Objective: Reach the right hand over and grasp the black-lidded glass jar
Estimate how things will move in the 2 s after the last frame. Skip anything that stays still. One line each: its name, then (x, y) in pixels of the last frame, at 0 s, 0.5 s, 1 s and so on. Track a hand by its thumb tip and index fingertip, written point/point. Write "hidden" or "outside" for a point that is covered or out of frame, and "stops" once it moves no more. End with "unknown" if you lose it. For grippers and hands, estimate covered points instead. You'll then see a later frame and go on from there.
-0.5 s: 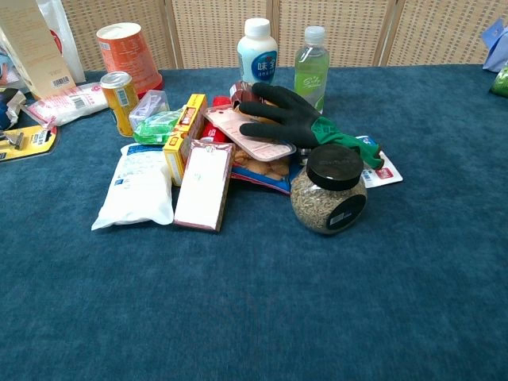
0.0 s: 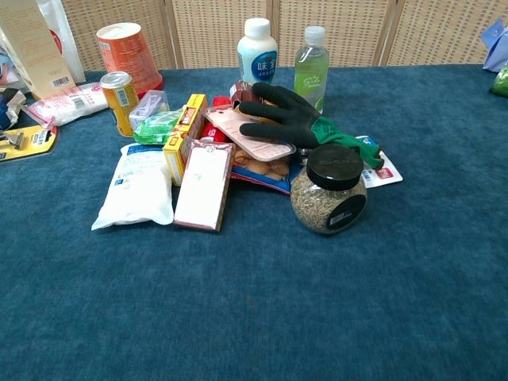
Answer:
five-fingered robot hand: outside (441, 248)/(377, 113) (366, 234)/(317, 120) (339, 230)/(298, 133) (337, 229)/(302, 141)

